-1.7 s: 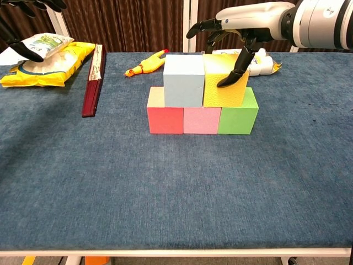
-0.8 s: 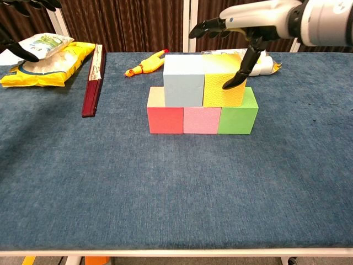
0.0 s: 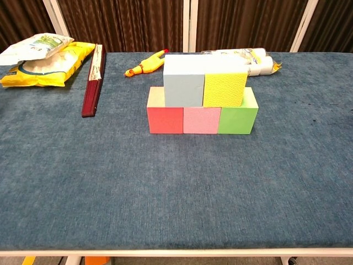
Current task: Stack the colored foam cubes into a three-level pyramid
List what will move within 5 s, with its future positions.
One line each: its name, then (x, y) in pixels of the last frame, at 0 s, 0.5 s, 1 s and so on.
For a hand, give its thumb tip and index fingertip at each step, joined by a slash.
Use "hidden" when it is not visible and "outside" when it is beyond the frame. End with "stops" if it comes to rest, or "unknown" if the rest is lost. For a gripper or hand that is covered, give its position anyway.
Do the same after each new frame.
purple foam cube: hidden hidden hidden hidden (349, 92) (334, 47) (287, 16) (239, 20) (208, 28) (200, 39) (199, 41)
right robot hand: outside outside outside outside outside outside (293, 15)/(258, 0) (264, 21)/(229, 3) (231, 28)/(195, 8) (232, 32)/(195, 2) (228, 32)/(190, 0)

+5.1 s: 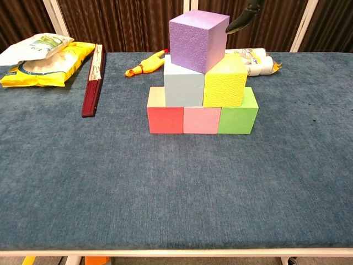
purple foam cube: (199, 41) (199, 41) (199, 38) (202, 25) (213, 20) (212, 27) (202, 36) (202, 43) stops
right robot hand: (227, 31)/(189, 0) (224, 41)/(184, 2) (217, 39)/(180, 2) (218, 24)/(185, 1) (225, 20)/(198, 0) (220, 29)/(201, 3) (208, 40)/(195, 11) (212, 47)/(194, 11) (221, 46)/(195, 1) (226, 49)/(194, 2) (222, 53)/(185, 3)

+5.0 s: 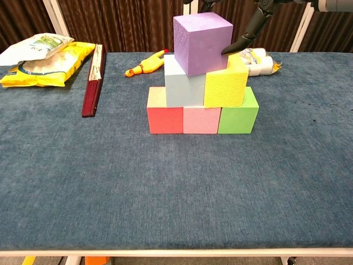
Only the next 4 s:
purple foam cube: (202, 43) (201, 31) (206, 33) (205, 38) (205, 43) stops
right robot hand: (222, 53)/(185, 3) (217, 40)/(189, 3) (218, 43)/(196, 3) (216, 49)/(197, 8) (216, 54)/(197, 12) (220, 55)/(202, 8) (227, 54)/(211, 0) outside outside

